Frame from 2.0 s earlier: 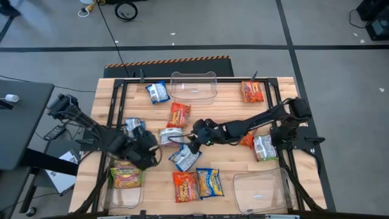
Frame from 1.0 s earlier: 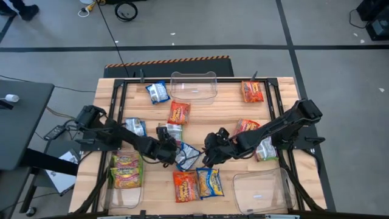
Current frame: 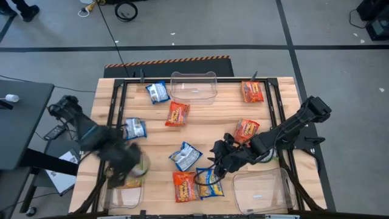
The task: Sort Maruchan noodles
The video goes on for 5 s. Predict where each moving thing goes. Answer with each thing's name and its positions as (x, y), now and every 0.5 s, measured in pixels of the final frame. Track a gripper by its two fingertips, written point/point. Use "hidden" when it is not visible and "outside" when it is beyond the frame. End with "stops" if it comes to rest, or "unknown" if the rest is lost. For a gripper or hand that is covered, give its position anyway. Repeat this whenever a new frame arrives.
green noodle packet: (132, 169) (122, 190) (124, 187) stops
green noodle packet: (266, 148) (266, 148) (266, 148) (266, 148) (261, 148) (254, 148) (217, 149) (190, 147) (190, 145) (184, 149) (185, 144)
robot's left gripper: (126, 172)/(126, 173) (117, 194)/(117, 194) (127, 179)/(127, 180) (131, 172)/(131, 174) (126, 170)/(128, 178) (150, 167)/(150, 176) (180, 150)/(179, 167) (179, 148)/(175, 164) (192, 139)/(185, 155) (185, 157)/(174, 169) (186, 154)/(185, 156)
robot's right gripper: (208, 158)/(210, 151) (197, 168)/(200, 162) (213, 154)/(216, 149) (249, 139)/(254, 133) (256, 150)/(262, 145) (254, 147)/(254, 147) (218, 152)/(218, 152) (193, 144)/(193, 143) (193, 143)/(193, 143) (191, 137)/(191, 136) (210, 132)/(207, 124)

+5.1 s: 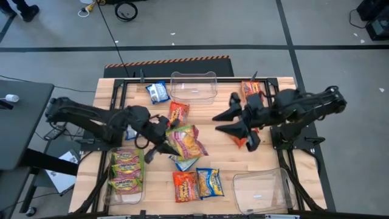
green noodle packet: (186, 143) (125, 163) (119, 190) hidden hidden (124, 196) stops
robot's left gripper: (183, 153)/(182, 156) (112, 171)/(111, 173) (105, 191)/(104, 193) (110, 199)/(109, 201) (118, 197)/(117, 199) (106, 185)/(104, 196) (159, 137)/(164, 145) (164, 120)/(170, 121) (167, 122)/(173, 122) (172, 121)/(173, 121) (177, 125)/(177, 125)
robot's right gripper: (215, 128)/(213, 119) (203, 135)/(203, 127) (188, 152)/(189, 144) (192, 169)/(191, 161) (212, 200)/(208, 191) (234, 189)/(232, 181) (227, 164)/(226, 156) (226, 144)/(227, 136) (219, 139)/(222, 131) (219, 144)/(221, 136) (229, 159)/(230, 150)

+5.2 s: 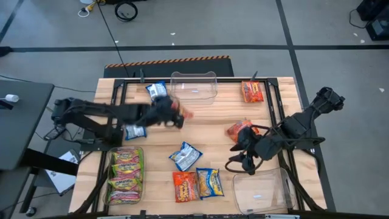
orange noodle packet: (181, 109) hidden hidden hidden hidden (176, 86) stops
orange noodle packet: (185, 187) (185, 187) (185, 187) (185, 187) (185, 187) (185, 187) (185, 187) (185, 186) (190, 182) (201, 124) (192, 93)
robot's left gripper: (180, 109)/(180, 110) (179, 84)/(179, 84) (176, 91)/(176, 91) (171, 92)/(175, 97) (175, 150)/(180, 156) (172, 199)/(180, 204) (170, 200)/(179, 204) (175, 194)/(184, 197) (182, 188)/(182, 188) (192, 129)/(192, 129) (184, 82)/(184, 82)
robot's right gripper: (229, 158)/(230, 150) (225, 148)/(227, 139) (221, 133)/(224, 125) (224, 129)/(226, 121) (225, 146)/(226, 138) (223, 176)/(224, 166) (224, 182)/(225, 173) (225, 183)/(227, 175) (236, 178)/(237, 170) (235, 163)/(236, 154) (242, 131)/(243, 121)

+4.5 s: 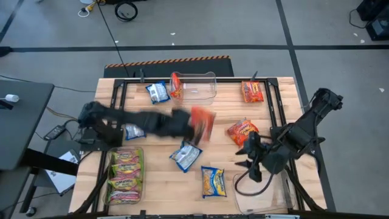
orange noodle packet: (201, 124) (192, 93) (185, 84) (182, 87) stops
orange noodle packet: (243, 133) (243, 133) (243, 133) (243, 133) (243, 133) (242, 133) (226, 132) (213, 131) stops
robot's left gripper: (192, 129)/(192, 129) (184, 82)/(184, 82) (182, 85)/(182, 85) (177, 88)/(179, 89) (178, 83)/(183, 86) (175, 100)/(179, 106) (162, 129)/(164, 138) (169, 138)/(174, 143) (191, 144)/(194, 150) (198, 134)/(202, 136) (201, 136)/(207, 136)
robot's right gripper: (235, 163)/(236, 154) (242, 131)/(243, 121) (242, 113)/(244, 105) (242, 115)/(243, 106) (243, 123)/(245, 115) (251, 134)/(254, 128) (220, 142)/(225, 137) (221, 128)/(225, 121) (226, 132)/(229, 126) (223, 135)/(225, 128) (225, 131)/(227, 125)

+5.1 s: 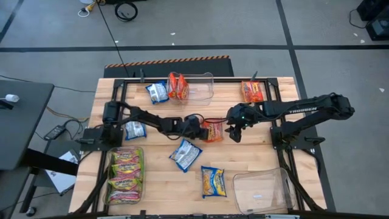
orange noodle packet: (212, 130) (214, 130) (207, 100) (194, 91) (190, 91) stops
orange noodle packet: (252, 92) (252, 92) (252, 92) (252, 92) (252, 92) (252, 92) (252, 92) (245, 104) (229, 140) (224, 158) (220, 159)
robot's left gripper: (201, 135)/(207, 135) (204, 133)/(204, 133) (203, 104)/(203, 105) (188, 83)/(188, 83) (188, 92)/(188, 92) (188, 95)/(192, 96) (183, 86)/(189, 89) (163, 81)/(169, 85) (165, 87)/(170, 92) (179, 119)/(179, 127) (174, 134)/(174, 142)
robot's right gripper: (225, 131)/(227, 125) (227, 130)/(230, 124) (232, 131)/(235, 126) (232, 135)/(235, 130) (233, 133)/(236, 127) (243, 100)/(250, 98) (246, 93)/(253, 93) (239, 103)/(246, 102) (224, 146)/(229, 141) (238, 156)/(241, 149) (236, 157)/(236, 150)

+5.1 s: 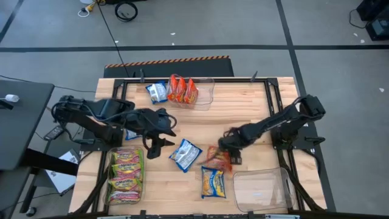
orange noodle packet: (219, 159) (216, 154) (216, 154) (218, 154) (217, 150) (210, 130) (204, 111) (199, 96) (200, 93) stops
robot's left gripper: (175, 136)/(174, 144) (181, 146)/(182, 153) (201, 148)/(202, 154) (207, 150)/(210, 154) (208, 153)/(208, 153) (203, 134)/(203, 134) (195, 84)/(195, 84) (194, 89)/(194, 89) (193, 90)/(194, 91) (190, 91)/(195, 92) (185, 98)/(189, 101)
robot's right gripper: (231, 153)/(231, 145) (217, 133)/(219, 125) (243, 138)/(245, 130) (245, 133)/(247, 125) (244, 131)/(247, 123) (244, 130)/(247, 123) (243, 129)/(246, 121) (243, 129)/(246, 122) (243, 132)/(245, 124) (243, 133)/(246, 126) (236, 140)/(238, 132)

